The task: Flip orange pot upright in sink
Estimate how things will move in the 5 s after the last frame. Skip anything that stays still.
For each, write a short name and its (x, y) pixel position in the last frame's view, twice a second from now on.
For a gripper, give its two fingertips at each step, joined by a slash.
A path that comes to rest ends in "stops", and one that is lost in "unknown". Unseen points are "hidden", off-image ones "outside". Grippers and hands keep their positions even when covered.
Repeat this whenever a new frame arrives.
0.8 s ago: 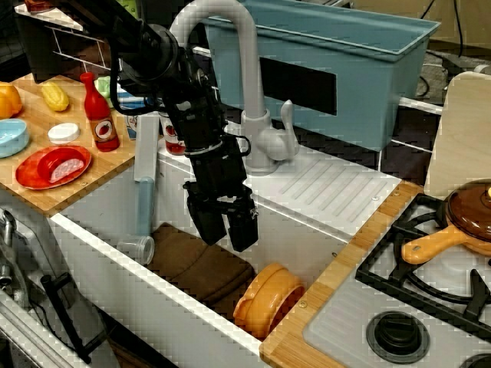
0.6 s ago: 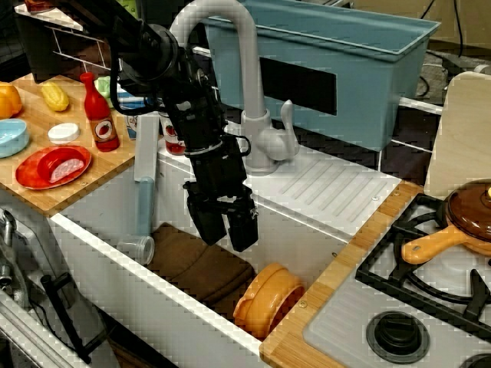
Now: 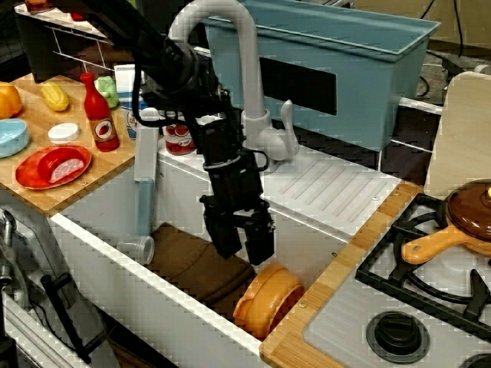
orange pot: (270, 302) (270, 302) (270, 302) (270, 302) (270, 302) (270, 302) (270, 302) (270, 302) (269, 302) (264, 301) (257, 300)
black gripper: (230, 255)/(259, 261) (238, 252)/(266, 258) (232, 257)/(260, 263) (225, 262)/(254, 267) (228, 260)/(257, 264) (234, 261)/(262, 265) (238, 269)/(266, 275) (239, 280)/(264, 287) (244, 282)/(262, 287) (244, 281)/(257, 284) (235, 280)/(247, 284)

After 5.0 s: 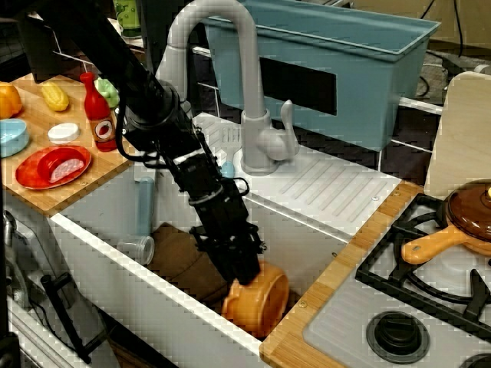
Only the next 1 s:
orange pot: (257, 300) (278, 310) (278, 310)
black gripper: (235, 280)/(247, 284) (234, 282)/(247, 291) (221, 282)/(245, 302)

